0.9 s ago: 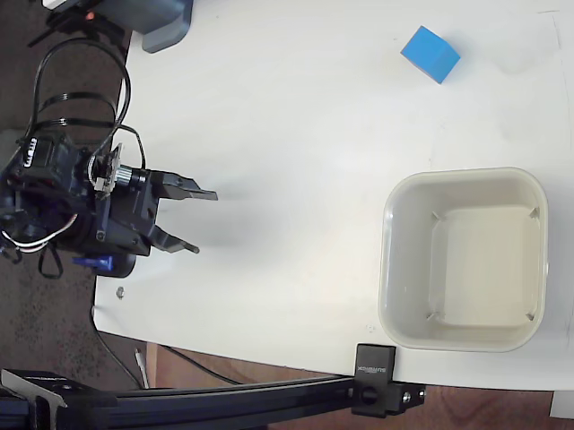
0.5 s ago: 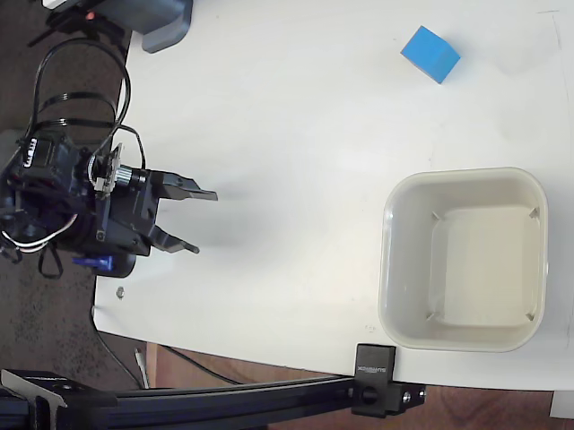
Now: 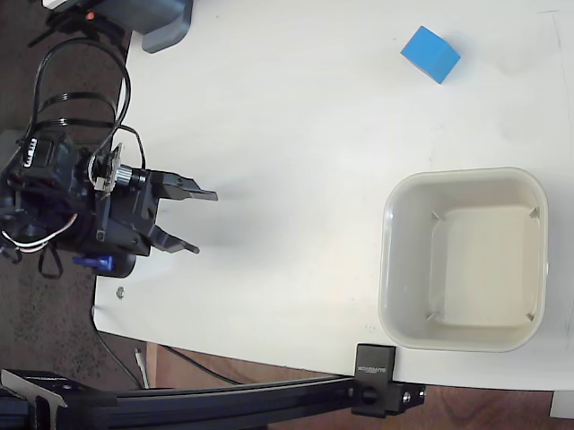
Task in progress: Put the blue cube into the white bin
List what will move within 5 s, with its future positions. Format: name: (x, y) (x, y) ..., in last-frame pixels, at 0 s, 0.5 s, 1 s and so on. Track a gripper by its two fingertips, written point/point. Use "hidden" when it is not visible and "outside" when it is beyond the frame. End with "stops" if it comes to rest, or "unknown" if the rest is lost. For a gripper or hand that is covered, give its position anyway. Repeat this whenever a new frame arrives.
blue cube: (430, 55) (430, 55) (430, 55) (430, 55) (430, 55) (430, 55) (430, 55) (430, 55) (430, 55) (427, 55) (430, 95)
black robot gripper: (216, 196)/(198, 250) (205, 176)/(187, 236) (291, 71)/(299, 116) (346, 56)/(375, 92) (383, 47)/(417, 83) (394, 40)/(428, 74) (405, 32)/(439, 65) (412, 31)/(446, 63) (413, 37)/(446, 69) (412, 45)/(440, 71) (417, 75)/(441, 120)

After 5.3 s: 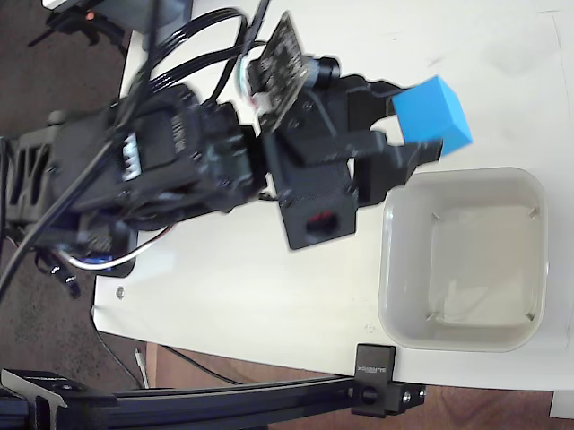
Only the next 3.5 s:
blue cube: (432, 118) (420, 231) (420, 264) (468, 239) (502, 245) stops
black robot gripper: (420, 92)/(441, 149) (419, 199)/(423, 264) (411, 231)/(405, 301) (337, 196)/(320, 276) (224, 188)/(203, 252) (215, 196)/(196, 251) stops

